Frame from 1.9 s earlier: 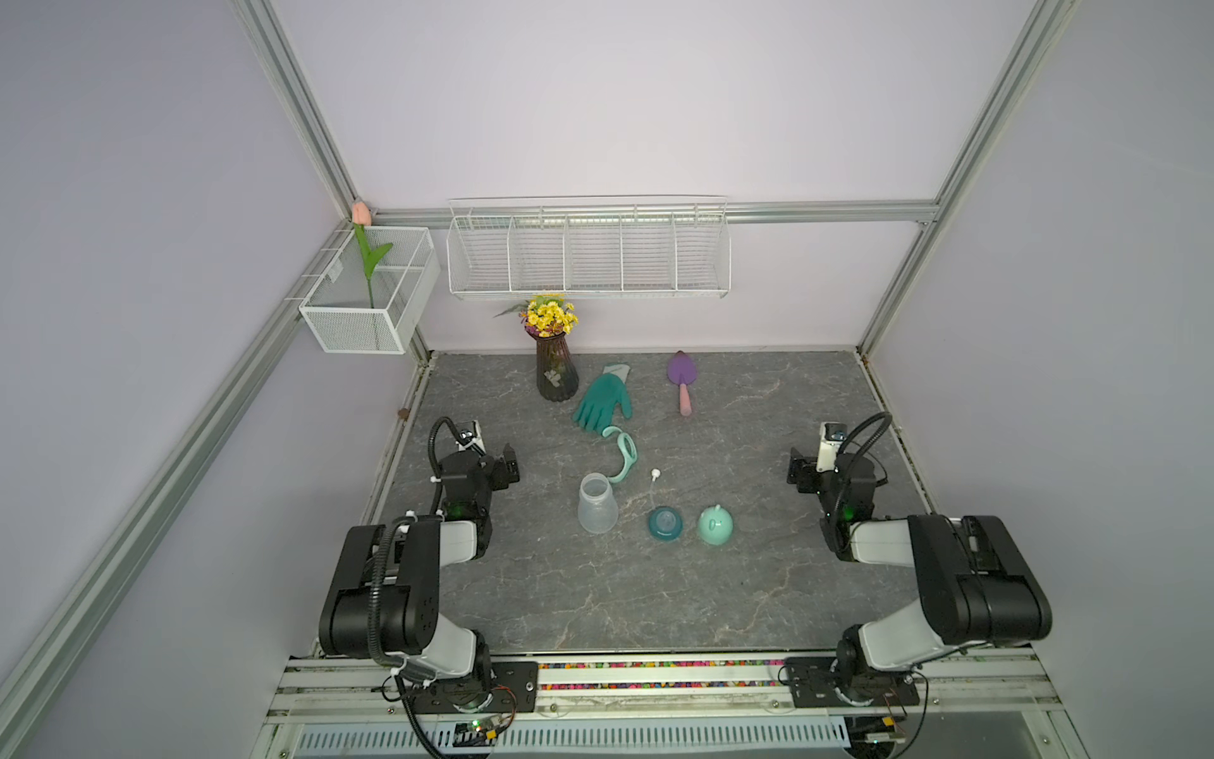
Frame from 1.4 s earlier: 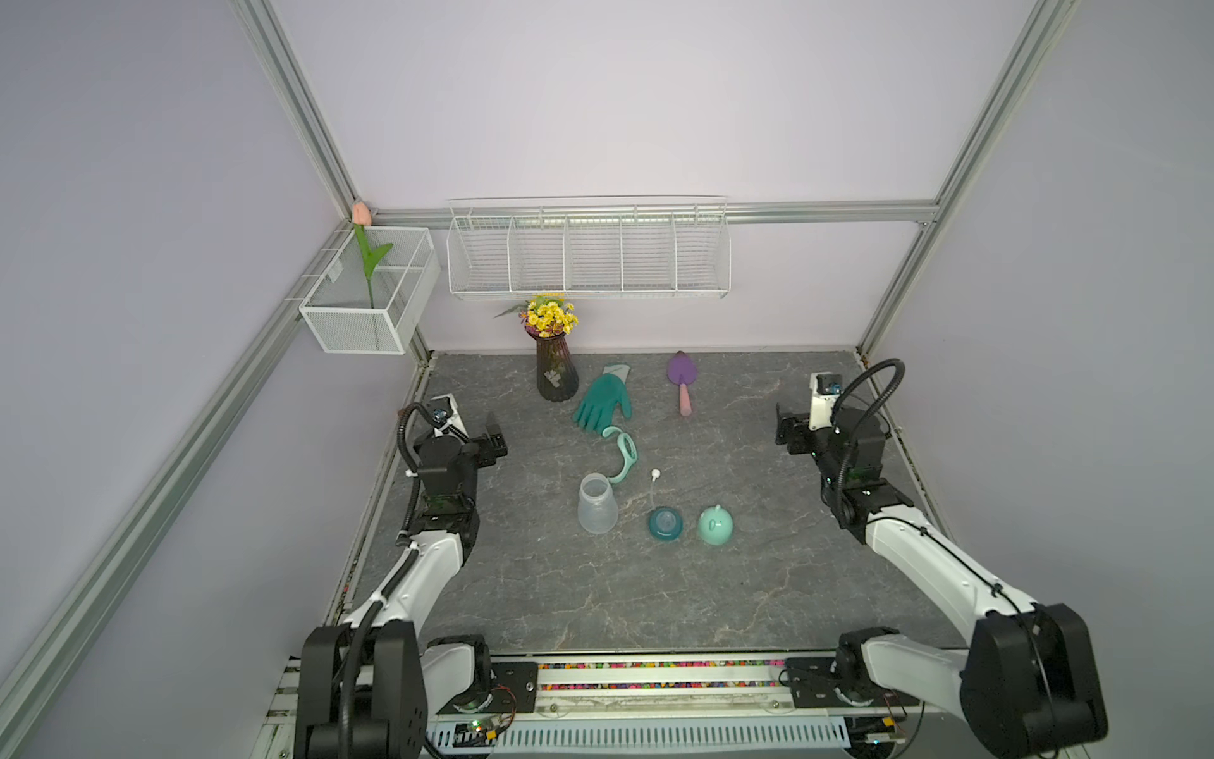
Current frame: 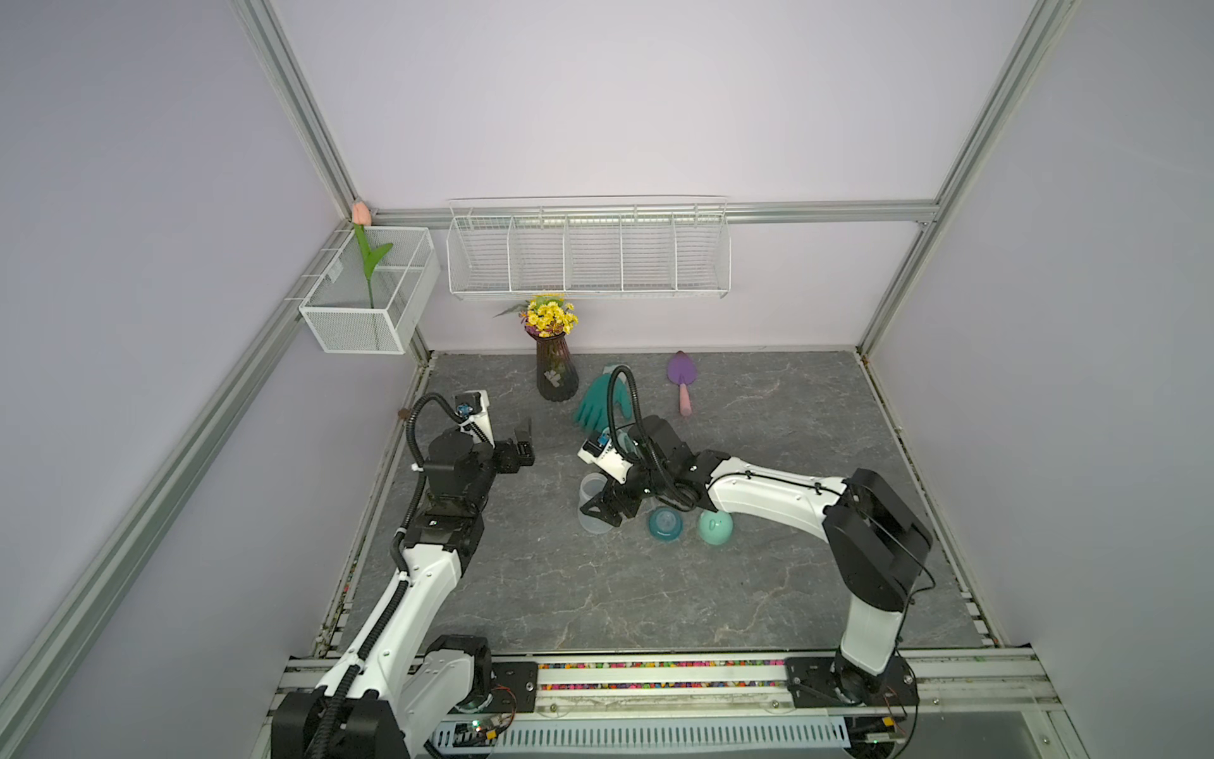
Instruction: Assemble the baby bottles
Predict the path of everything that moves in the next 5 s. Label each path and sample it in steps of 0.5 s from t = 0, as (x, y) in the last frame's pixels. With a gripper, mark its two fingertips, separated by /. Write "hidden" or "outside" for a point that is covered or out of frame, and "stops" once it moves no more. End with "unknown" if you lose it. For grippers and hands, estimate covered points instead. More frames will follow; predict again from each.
clear baby bottle body: (598, 503) (597, 503) (613, 472) (635, 425) (623, 430) (614, 432) (600, 427) (576, 422) (562, 424) stops
left gripper: (520, 419)/(529, 419) (521, 420)/(531, 418) (531, 423)/(555, 428) (552, 424)/(596, 446) (574, 422)/(621, 460) (589, 423)/(633, 465) (580, 425)/(620, 455) (559, 424)/(597, 446) (544, 429)/(584, 445) stops
right gripper: (580, 510)/(605, 488) (579, 509)/(605, 488) (598, 471)/(623, 454) (621, 423)/(646, 403) (612, 428)/(641, 404) (605, 430)/(637, 404) (617, 441)/(645, 417) (640, 476)/(660, 459) (628, 481)/(642, 465) (613, 475)/(624, 460) (608, 475)/(619, 464)

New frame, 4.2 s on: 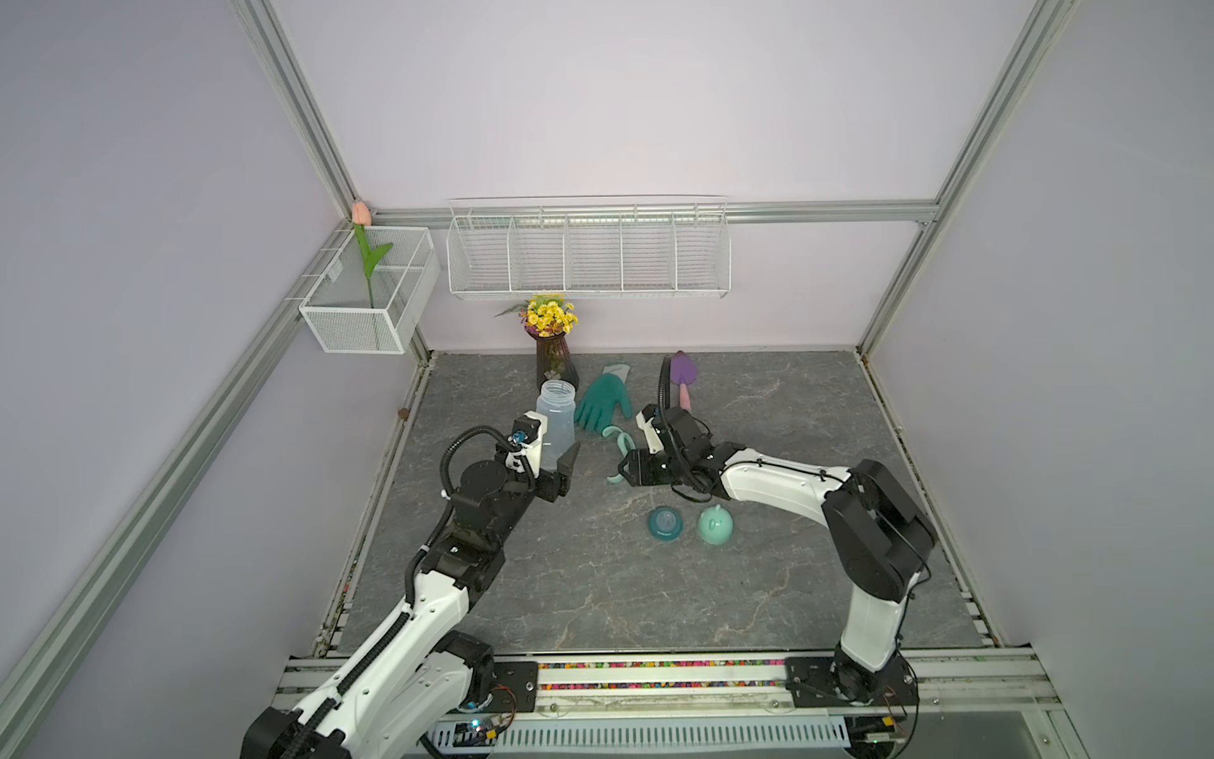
clear baby bottle body: (556, 425) (554, 427) (554, 427) (554, 427) (554, 427) (565, 432) (583, 439) (602, 447) stops
mint handle ring: (624, 454) (624, 454) (624, 452) (622, 449) (619, 446) (620, 433) (622, 416) (624, 398) (613, 415) stops
left gripper: (537, 431)/(579, 444) (537, 433)/(579, 446) (537, 433)/(579, 446) (537, 433)/(579, 446) (537, 433)/(579, 446) (547, 435)/(588, 452) (564, 438)/(605, 463) (581, 442)/(621, 474) stops
right gripper: (618, 472)/(630, 455) (609, 476)/(620, 463) (608, 474)/(618, 464) (610, 469)/(618, 463) (614, 466)/(620, 460) (621, 455)/(626, 449) (632, 440)/(636, 433) (642, 424)/(646, 417) (632, 443)/(636, 436) stops

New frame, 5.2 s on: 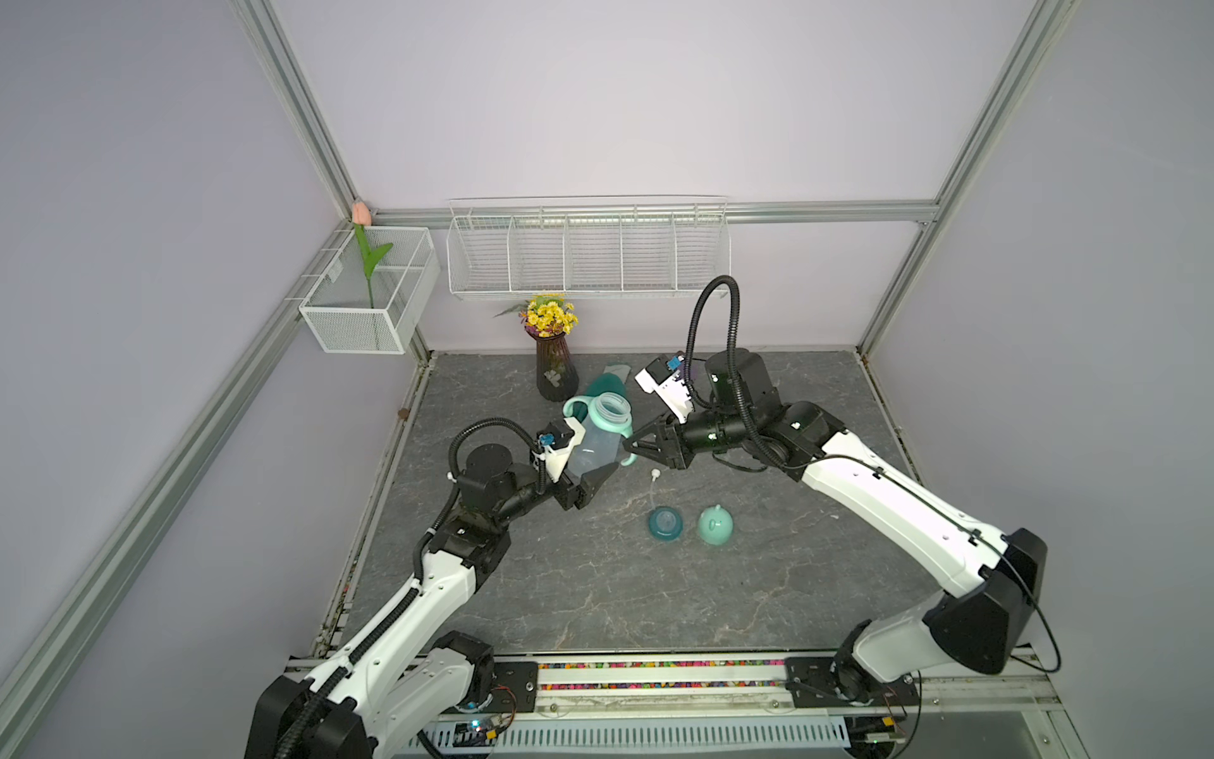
clear baby bottle body: (598, 440) (592, 435) (573, 427) (571, 427) (571, 427) (571, 428) (571, 431) (582, 441) (591, 452) (597, 462) (601, 467)
mint handle ring: (605, 419) (601, 412) (577, 404) (575, 404) (575, 404) (575, 405) (575, 409) (589, 420) (599, 431) (606, 444) (611, 449)
teal nipple collar with straw: (664, 522) (664, 522) (664, 522) hidden hidden hidden hidden (673, 417) (676, 393) (677, 370) (664, 363)
left gripper: (579, 435)/(618, 465) (575, 429)/(616, 457) (554, 425)/(598, 448) (552, 425)/(596, 448) (552, 425)/(596, 448) (552, 426)/(596, 448) (552, 430)/(596, 451) (562, 436)/(606, 463) (570, 444)/(613, 475) (576, 452)/(615, 485) (580, 455)/(618, 489)
right gripper: (622, 446)/(626, 438) (622, 459)/(643, 435) (653, 510)/(671, 497) (646, 528)/(670, 511) (645, 529)/(672, 514) (647, 523)/(673, 508) (647, 499)/(672, 484) (654, 451)/(680, 433) (660, 407)/(687, 388) (659, 387)/(688, 366) (644, 382)/(676, 360)

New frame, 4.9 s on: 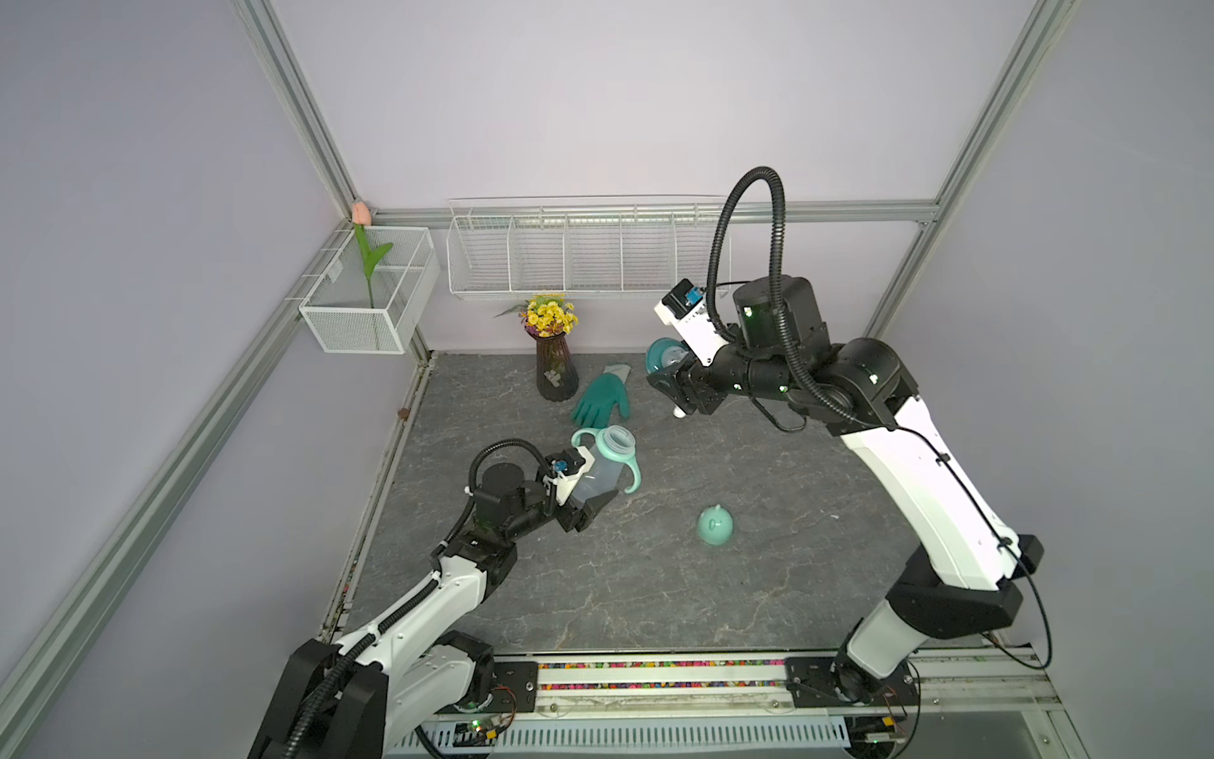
teal nipple collar with straw: (668, 361) (650, 371) (638, 378) (635, 379) (635, 379) (634, 381) (627, 397) (625, 413) stops
right gripper: (647, 379)/(679, 359) (633, 390)/(664, 368) (623, 398)/(653, 374) (620, 400)/(651, 376) (620, 400)/(651, 376) (619, 402)/(649, 377) (613, 417)/(642, 392) (613, 433)/(641, 405) (616, 441)/(640, 411) (618, 446)/(638, 415) (612, 435)/(636, 411)

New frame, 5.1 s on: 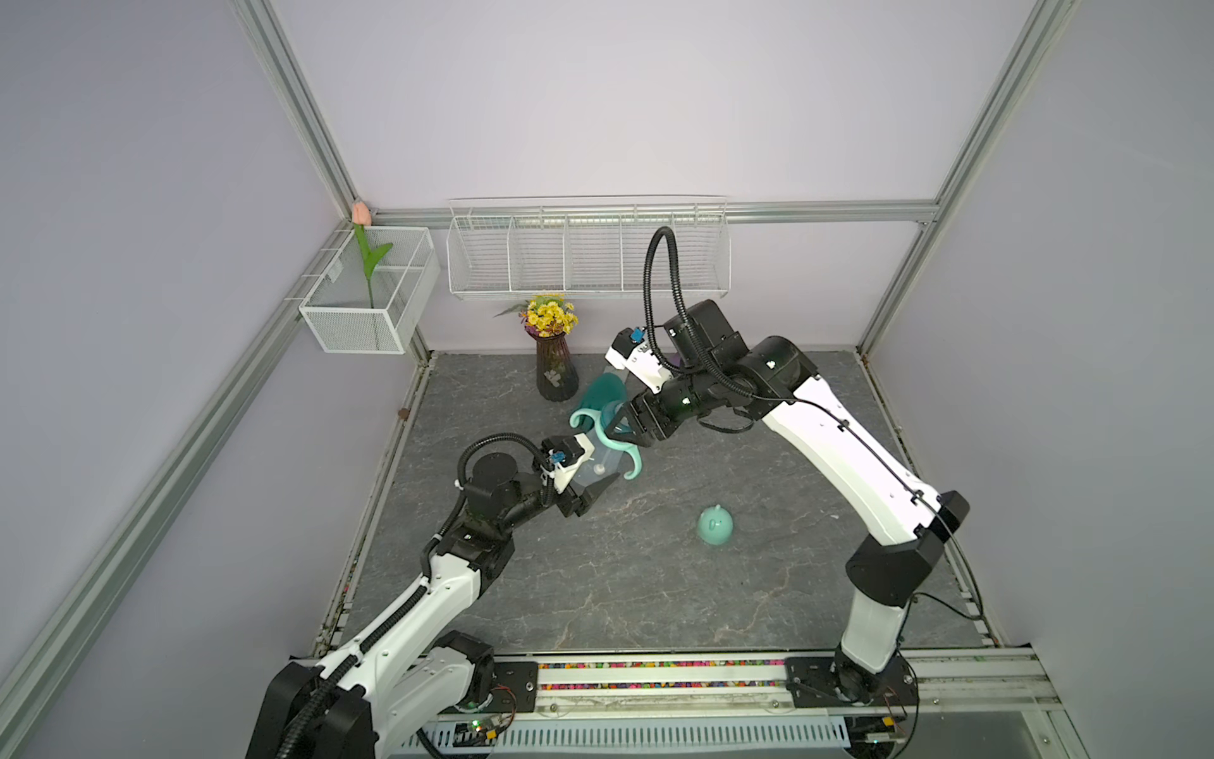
clear baby bottle body: (601, 454) (604, 455) (617, 468) (623, 483) (624, 486) (620, 476) (596, 442) (615, 469) (624, 492) stops
mint handle ring: (607, 438) (610, 440) (629, 454) (637, 471) (637, 476) (632, 467) (599, 425) (625, 456) (639, 482) stops
teal nipple collar with straw: (622, 421) (622, 421) (642, 438) (651, 456) (653, 461) (647, 450) (611, 410) (638, 441) (652, 469) stops
left gripper: (580, 440)/(618, 474) (582, 440)/(622, 474) (599, 445)/(636, 491) (609, 457)/(641, 510) (611, 459)/(641, 514) (603, 450)/(639, 501) (573, 429)/(613, 463) (597, 446)/(632, 496) (612, 464)/(641, 524) stops
right gripper: (611, 433)/(635, 410) (600, 423)/(637, 416) (649, 462)/(666, 417) (650, 488)/(661, 430) (641, 491)/(653, 435) (635, 467)/(658, 435) (594, 414)/(626, 398) (652, 468)/(675, 415) (662, 493)/(682, 433) (656, 496)/(677, 436) (651, 495)/(671, 436)

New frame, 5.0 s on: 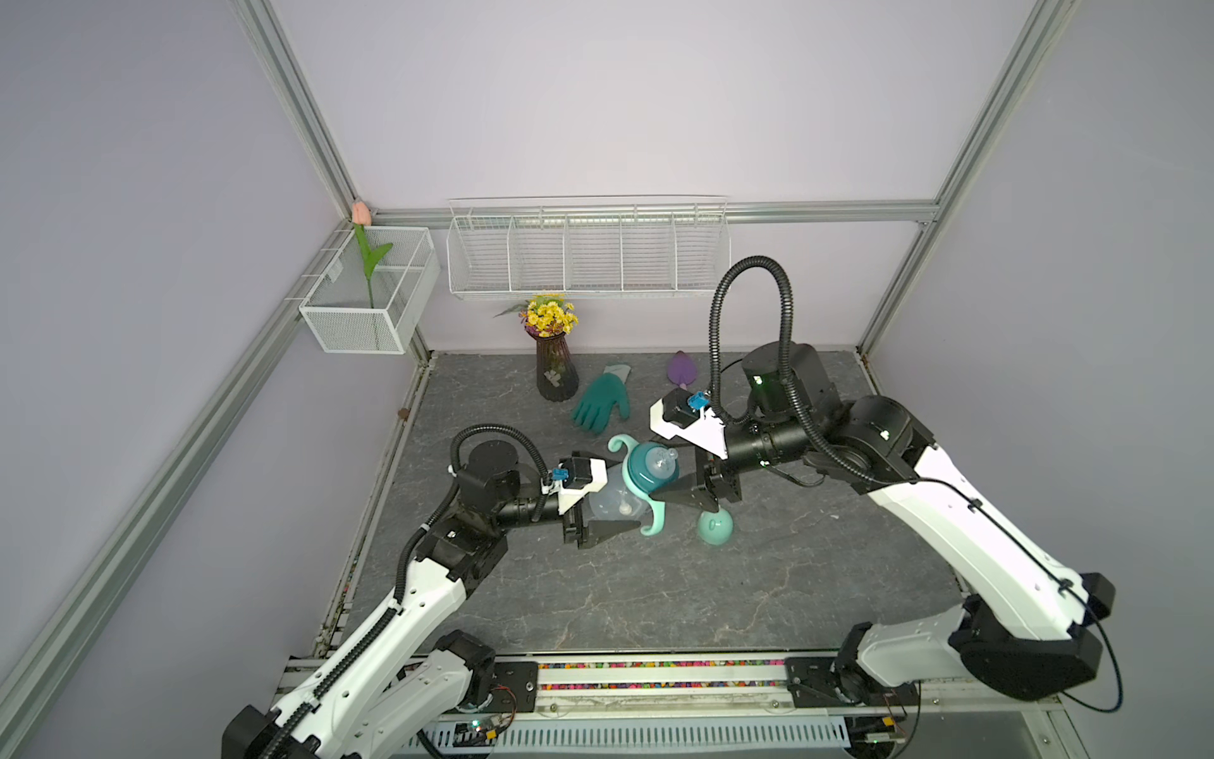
clear baby bottle body: (622, 491) (613, 458) (604, 443) (603, 442) (604, 444) (605, 446) (607, 448) (609, 449) (624, 436) (647, 453) (658, 466)
mint handle ring: (637, 482) (622, 444) (608, 428) (607, 426) (607, 428) (607, 431) (609, 433) (610, 436) (629, 424) (652, 442) (662, 456)
teal nipple collar with straw: (653, 467) (634, 429) (618, 414) (615, 412) (616, 414) (617, 416) (618, 418) (620, 421) (637, 412) hidden hidden
left gripper: (611, 463)/(641, 524) (593, 439)/(632, 481) (581, 430)/(621, 463) (580, 431)/(620, 461) (580, 432)/(620, 463) (581, 433)/(620, 465) (582, 434)/(622, 469) (584, 436)/(624, 472) (581, 430)/(627, 471) (565, 420)/(609, 453) (556, 414)/(596, 442)
right gripper: (651, 495)/(671, 436) (624, 451)/(649, 414) (610, 416)/(638, 398) (614, 403)/(640, 392) (609, 415)/(635, 397) (605, 425)/(632, 401) (602, 427)/(633, 403) (600, 429)/(633, 406) (615, 415)/(647, 400) (632, 431)/(663, 419) (639, 446)/(671, 433)

